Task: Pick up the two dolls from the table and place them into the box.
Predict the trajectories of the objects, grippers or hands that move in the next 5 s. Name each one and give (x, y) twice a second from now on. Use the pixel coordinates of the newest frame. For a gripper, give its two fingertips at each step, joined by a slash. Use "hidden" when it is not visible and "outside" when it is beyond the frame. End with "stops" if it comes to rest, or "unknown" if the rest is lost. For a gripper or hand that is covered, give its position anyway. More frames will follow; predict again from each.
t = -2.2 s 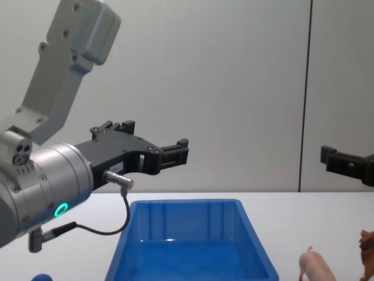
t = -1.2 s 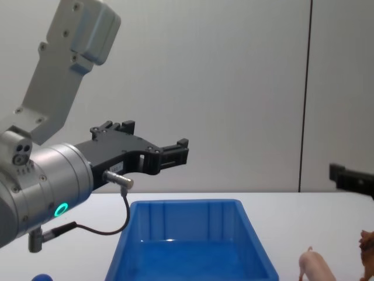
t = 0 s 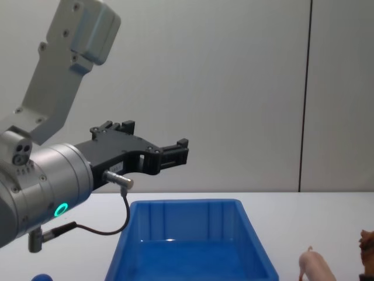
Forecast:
brown toy lion: (369, 255) (364, 242) (349, 212) (305, 173) (245, 193) (208, 251) (210, 256) stops
right gripper: (362, 280)/(373, 266) (362, 263)/(373, 252) (348, 229)/(362, 220) (300, 187)/(318, 179) (239, 179)/(262, 171) (207, 183)/(240, 174) (246, 181)/(287, 169) (285, 209)/(328, 196) (300, 256)/(345, 240) (303, 280)/(347, 271) (316, 280)/(339, 275)

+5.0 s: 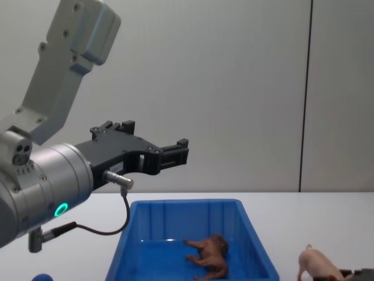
brown toy lion: (210, 256) (210, 256) (210, 256) (207, 254) (204, 252) stops
pink toy pig: (320, 266) (311, 219) (272, 166) (219, 213) (188, 278) stops
left gripper: (184, 148)/(130, 127) (184, 148)/(130, 127) (184, 148)/(130, 127) (184, 148)/(130, 127) (184, 148)/(130, 127) (178, 153)/(123, 132) (149, 178)/(91, 158) (120, 203)/(59, 184) (93, 231)/(29, 212) (73, 268)/(10, 250) (74, 280)/(12, 274)
right gripper: (316, 280)/(339, 275) (310, 233)/(331, 225) (271, 178)/(292, 171) (221, 171)/(250, 161) (206, 183)/(243, 170) (238, 188)/(278, 172) (260, 189)/(299, 174) (282, 190)/(321, 175) (299, 191)/(339, 177) stops

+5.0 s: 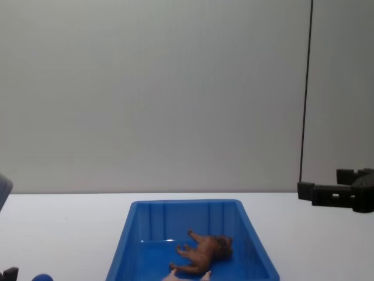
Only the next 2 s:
blue round-headed toy: (42, 279) (45, 275) (49, 268) (109, 215) (157, 173)
left gripper: (74, 280)/(12, 274) (71, 280)/(22, 277) (70, 279)/(35, 270) (129, 224)/(96, 213) (177, 180)/(144, 167)

